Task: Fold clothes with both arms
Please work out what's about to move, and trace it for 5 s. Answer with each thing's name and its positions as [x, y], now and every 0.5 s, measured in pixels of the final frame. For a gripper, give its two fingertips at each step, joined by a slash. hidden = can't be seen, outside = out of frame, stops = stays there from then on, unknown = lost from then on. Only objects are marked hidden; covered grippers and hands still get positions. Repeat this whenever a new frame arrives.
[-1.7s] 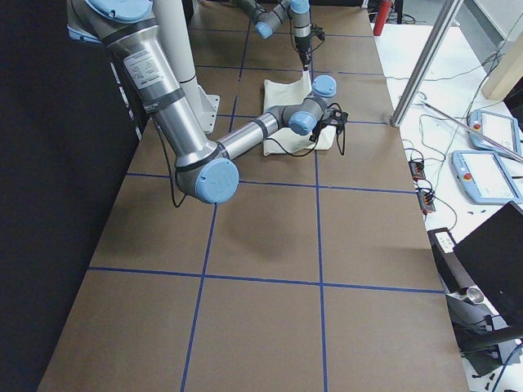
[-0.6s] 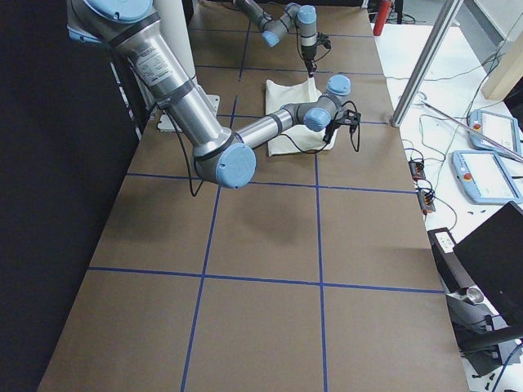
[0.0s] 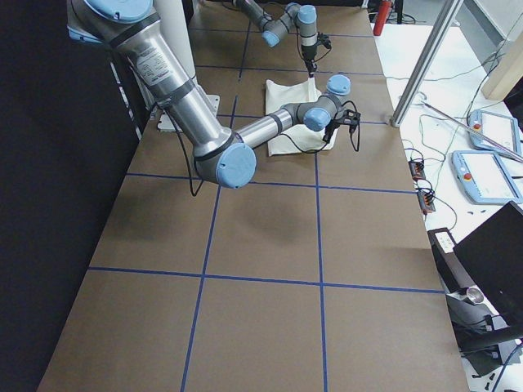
cream white shirt: [300, 118] [300, 118] [300, 119] [300, 120] [300, 120] [300, 120] [290, 125] [276, 132] [265, 138] [262, 139] [258, 140]
robot's left gripper: [310, 78]/[310, 78] [309, 75]/[312, 80] [307, 63]/[313, 71] [301, 54]/[307, 62] [300, 53]/[306, 61] [300, 54]/[306, 62] [300, 54]/[305, 62] [300, 54]/[305, 62] [296, 57]/[302, 65] [280, 67]/[286, 75] [257, 85]/[262, 94]
robot's right gripper: [327, 141]/[327, 142] [328, 140]/[327, 145] [322, 133]/[317, 150] [291, 139]/[288, 156] [278, 143]/[275, 158] [276, 148]/[275, 154] [273, 149]/[273, 149] [245, 154]/[245, 155] [211, 148]/[211, 148] [219, 126]/[215, 137] [247, 101]/[241, 120]

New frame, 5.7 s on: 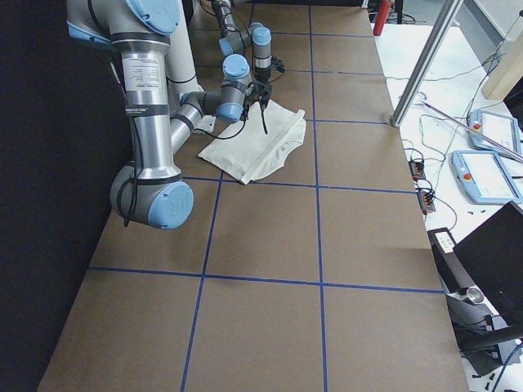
cream white shirt: [258, 140] [260, 137] [270, 131] [291, 122] [296, 121] [301, 120] [306, 120] stops
robot's left gripper: [261, 96]/[266, 103] [263, 100]/[264, 100] [288, 94]/[289, 94] [325, 93]/[326, 94] [344, 98]/[344, 98] [350, 91]/[353, 94] [349, 80]/[356, 88] [320, 62]/[325, 70] [299, 50]/[302, 59] [294, 49]/[297, 57] [293, 49]/[296, 58]
robot's right gripper: [253, 98]/[247, 118] [253, 99]/[247, 119] [254, 100]/[249, 120] [258, 103]/[252, 122] [264, 107]/[258, 126] [268, 108]/[262, 127] [273, 108]/[269, 125] [270, 107]/[269, 122] [268, 115]/[268, 128] [267, 122]/[268, 134] [264, 126]/[265, 137]

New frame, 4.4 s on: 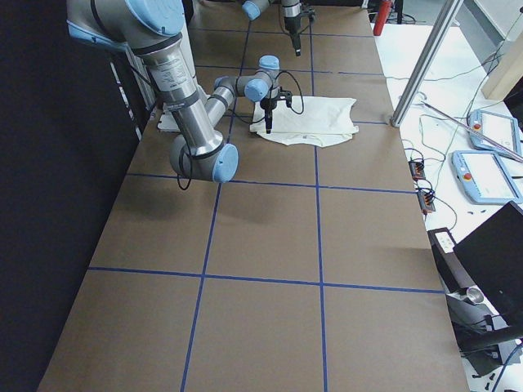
robot's left gripper: [295, 49]/[298, 57] [294, 49]/[296, 58] [292, 51]/[295, 60] [290, 54]/[292, 62] [289, 54]/[291, 63] stops
robot's right gripper: [268, 121]/[268, 133] [264, 126]/[265, 137] [264, 127]/[265, 138] [264, 129]/[265, 139] [267, 133]/[269, 142] [273, 140]/[276, 150] [279, 130]/[282, 140] [287, 121]/[290, 131] [290, 126]/[294, 135] [290, 130]/[294, 139] [295, 136]/[299, 145]

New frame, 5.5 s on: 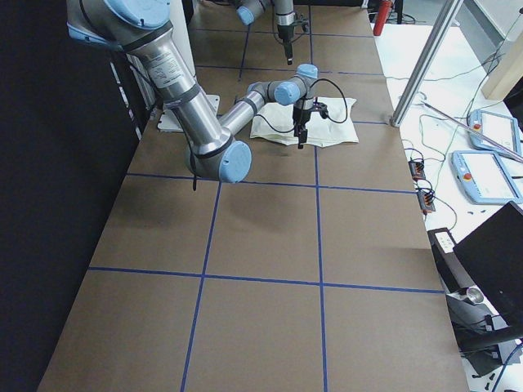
robot's left gripper: [287, 58]/[289, 66] [269, 72]/[274, 78] [255, 88]/[262, 95] [254, 95]/[261, 100] [255, 97]/[259, 101] [255, 99]/[256, 100] [253, 93]/[254, 94] stops
robot's right gripper: [296, 136]/[300, 147] [292, 114]/[295, 128] [289, 107]/[291, 121] [288, 106]/[290, 120] [288, 107]/[290, 121] [288, 108]/[290, 122] [286, 107]/[287, 121] [274, 109]/[269, 124] [264, 120]/[258, 134] [263, 126]/[257, 139] [264, 126]/[257, 139]

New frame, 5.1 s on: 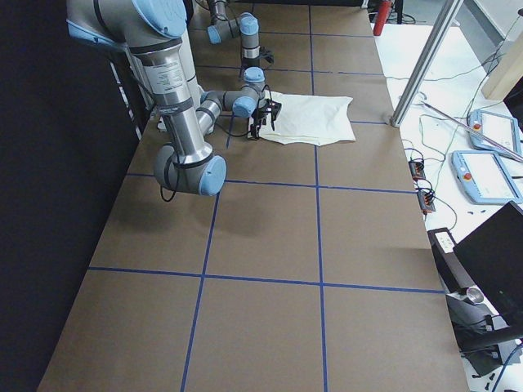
cream white shirt: [301, 118] [301, 118] [301, 118] [301, 118] [300, 117] [299, 117] [286, 114] [285, 114] [288, 114] [292, 114] [296, 115]
robot's left gripper: [253, 93]/[253, 93] [253, 93]/[253, 93] [253, 93]/[253, 93] [253, 93]/[253, 93] [253, 93]/[253, 93] [250, 91]/[250, 91] [231, 87]/[231, 88] [228, 79]/[228, 79] [248, 73]/[248, 74] [277, 74]/[277, 74] [290, 79]/[290, 79]
robot's right gripper: [264, 125]/[258, 138] [264, 127]/[258, 140] [263, 128]/[258, 139] [262, 131]/[260, 135] [262, 131]/[262, 132] [260, 125]/[260, 126] [247, 117]/[246, 118] [242, 113]/[242, 114] [260, 106]/[259, 107] [280, 107]/[279, 108] [298, 113]/[297, 114]

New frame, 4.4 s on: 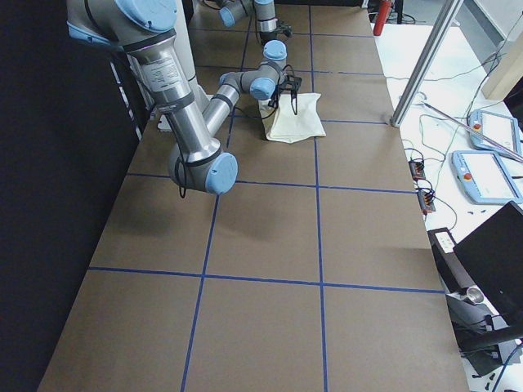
cream white shirt: [292, 114] [295, 115] [298, 115] stops
robot's left gripper: [273, 73]/[273, 73] [289, 78]/[289, 78] [296, 80]/[296, 80] [299, 79]/[299, 79] [302, 83]/[302, 83] [310, 83]/[313, 87] [312, 73]/[318, 80] [303, 63]/[308, 69] [299, 58]/[303, 63] stops
robot's right gripper: [277, 106]/[276, 107] [295, 111]/[295, 112] [305, 119]/[304, 120] [310, 120]/[309, 121] [311, 119]/[311, 121] [316, 117]/[312, 126] [313, 100]/[307, 116] [298, 103]/[296, 117] [300, 106]/[302, 118] [306, 112]/[309, 123] [322, 114]/[325, 125]

